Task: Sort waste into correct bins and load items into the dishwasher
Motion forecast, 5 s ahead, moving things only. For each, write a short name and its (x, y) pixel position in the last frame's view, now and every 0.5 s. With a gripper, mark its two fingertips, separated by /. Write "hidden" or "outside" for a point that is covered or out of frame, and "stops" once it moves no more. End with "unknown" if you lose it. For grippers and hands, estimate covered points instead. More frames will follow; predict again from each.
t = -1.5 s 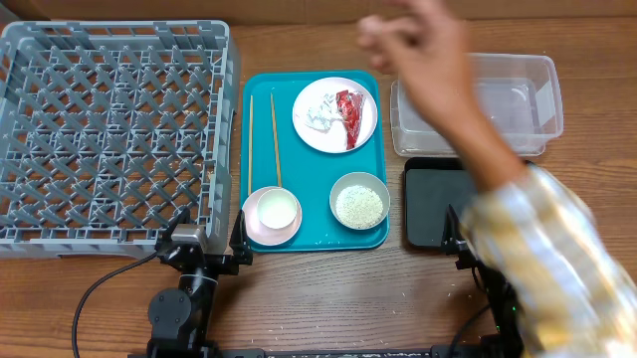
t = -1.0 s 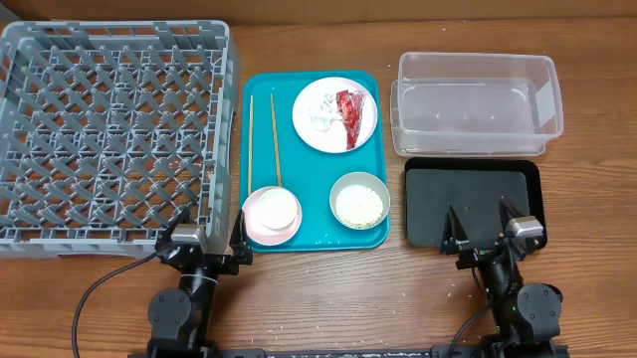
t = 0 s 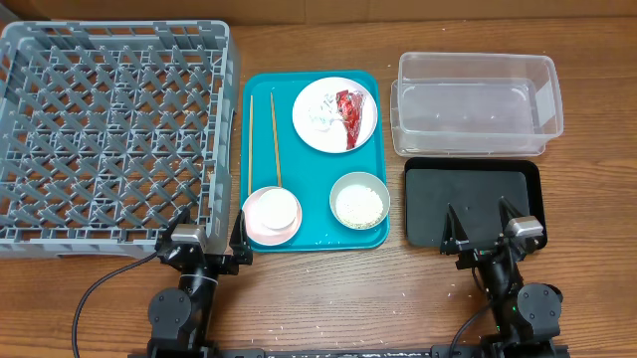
robot's left gripper: (189, 210)/(240, 211) (189, 210)/(240, 211) (189, 210)/(240, 211) (189, 210)/(240, 211) (189, 210)/(240, 211) (189, 210)/(240, 211) (191, 200)/(244, 207) (183, 173)/(241, 177) (186, 167)/(243, 160) (126, 221)/(185, 190) (125, 224)/(186, 195)
robot's right gripper: (449, 205)/(500, 199) (449, 205)/(500, 199) (449, 205)/(500, 199) (449, 205)/(500, 199) (449, 205)/(500, 199) (447, 206)/(496, 199) (433, 221)/(477, 208) (430, 142)/(478, 142) (356, 188)/(400, 184) (285, 219)/(319, 206) (290, 205)/(306, 200)

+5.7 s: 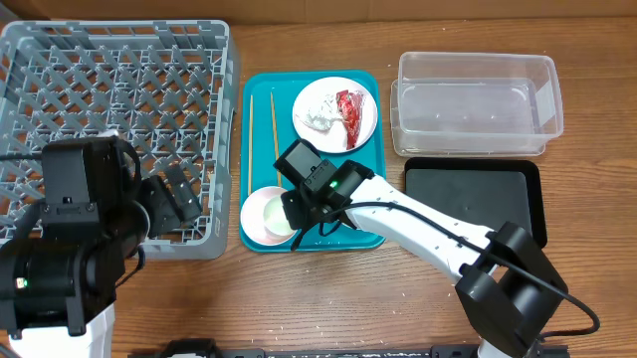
white cup: (283, 215) (315, 152) (324, 164) (322, 162) (322, 158) (214, 172) (129, 213) (118, 222) (121, 222) stops
robot's left gripper: (127, 211)/(188, 185) (226, 156)/(262, 152) (292, 145)/(292, 151) (322, 166)/(318, 173) (322, 162)/(318, 170) (209, 171)/(228, 155) (103, 234)/(127, 206) (109, 236)/(133, 205) (98, 224)/(135, 180) (99, 208)/(122, 186) (106, 217)/(106, 217)
robot's right gripper: (301, 210)/(301, 210) (341, 146)/(341, 146) (348, 149)/(348, 149) (344, 146)/(344, 146) (343, 158)/(348, 144) (402, 153)/(420, 146) (414, 166)/(442, 168) (414, 169)/(443, 171) (416, 168)/(445, 170) (390, 184)/(421, 181) (390, 185)/(421, 182)

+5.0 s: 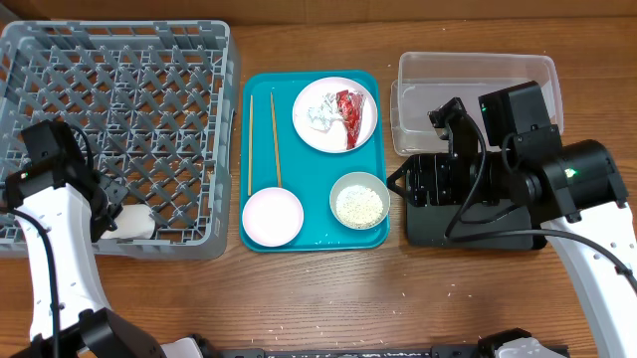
white cup: (124, 222) (132, 221) (152, 210) (156, 208) (156, 208) hidden hidden hidden hidden (127, 222) hidden
grey bowl: (359, 201) (359, 201) (370, 197) stops
white rice: (359, 206) (359, 206) (370, 202) stops
small pink dish: (273, 217) (273, 217) (284, 218) stops
robot's left gripper: (106, 217)/(106, 217) (106, 228)/(106, 228) (140, 194)/(143, 192) (196, 173)/(225, 161) (207, 171)/(233, 163) (233, 183)/(236, 183) (218, 201)/(223, 200) (212, 198)/(220, 196) (185, 188)/(236, 178) (180, 119)/(234, 107) (117, 194)/(191, 177)
robot's right gripper: (390, 185)/(421, 182) (390, 185)/(421, 182) (390, 184)/(421, 181) (389, 183)/(420, 180) (389, 183)/(420, 180) (389, 184)/(421, 181) (390, 185)/(421, 181) (390, 185)/(421, 182) (387, 176)/(419, 172) (365, 172)/(397, 165) (333, 202)/(358, 197)

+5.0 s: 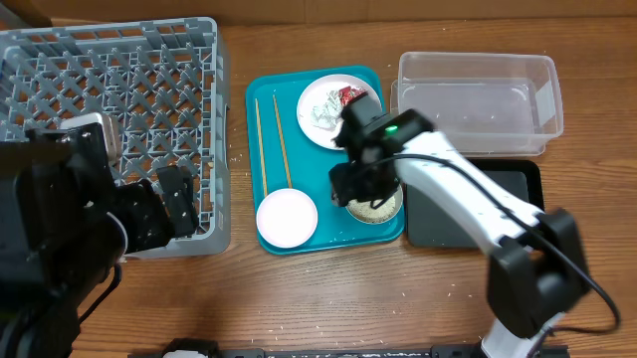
grey bowl: (372, 196) (387, 188) (401, 180) (416, 172) (429, 186) (432, 183) (435, 181) (431, 188) (409, 194) (369, 189) (358, 201)
white rice: (372, 201) (391, 194) (409, 187) (427, 180) (450, 205) (445, 206) stops
robot's left gripper: (117, 194)/(191, 177) (124, 188)/(195, 171) (128, 182)/(199, 165) (133, 176)/(202, 160) (137, 172)/(205, 156) stops
robot's right gripper: (333, 202)/(358, 197) (341, 203)/(350, 202) (340, 187)/(340, 187) (396, 165)/(397, 165) (423, 179)/(423, 179) (425, 184)/(425, 184) (432, 177)/(432, 177) (428, 182)/(428, 182) (390, 194)/(390, 194) (348, 208)/(365, 201) (319, 145)/(356, 132)

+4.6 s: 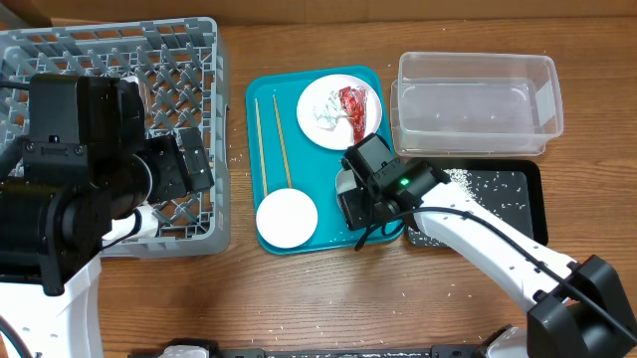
grey bowl: (362, 187) (357, 204) stops
crumpled white napkin: (327, 111) hidden hidden (323, 105) (375, 80) (434, 101) (457, 123) stops
red wrapper: (354, 113) (354, 113) (354, 113) (353, 113) (352, 113) (352, 113) (352, 113) (350, 115) (342, 100) (411, 76) (427, 83)
robot's right gripper: (346, 213)/(373, 203) (316, 126)/(352, 116) (311, 122)/(341, 115) (327, 119)/(327, 119) (369, 72)/(369, 72) (419, 90)/(447, 96) (331, 93)/(358, 86) (344, 126)/(367, 119) (353, 122)/(353, 122) (425, 85)/(425, 85) (426, 95)/(452, 99)

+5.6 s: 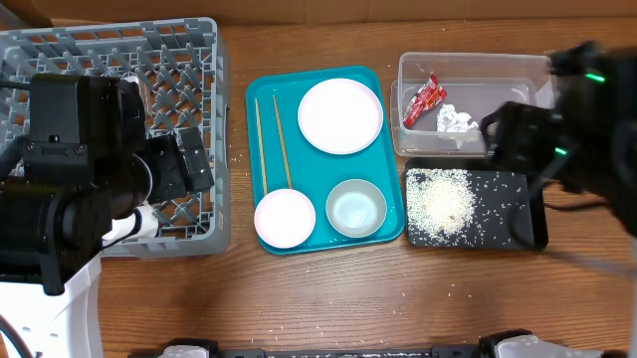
robot's left gripper: (137, 172)/(205, 155) (137, 172)/(205, 155) (137, 172)/(205, 155) (137, 172)/(205, 155) (137, 172)/(205, 155) (137, 172)/(205, 155) (137, 172)/(205, 155) (137, 172)/(205, 155) (138, 157)/(205, 140) (211, 128)/(268, 109) (308, 157)/(340, 154)
robot's right gripper: (478, 129)/(517, 135) (440, 189)/(479, 187) (431, 218)/(484, 218) (422, 220)/(480, 220) (419, 175)/(478, 158) (464, 198)/(523, 189) (464, 203)/(520, 196) (459, 204)/(514, 196) stops

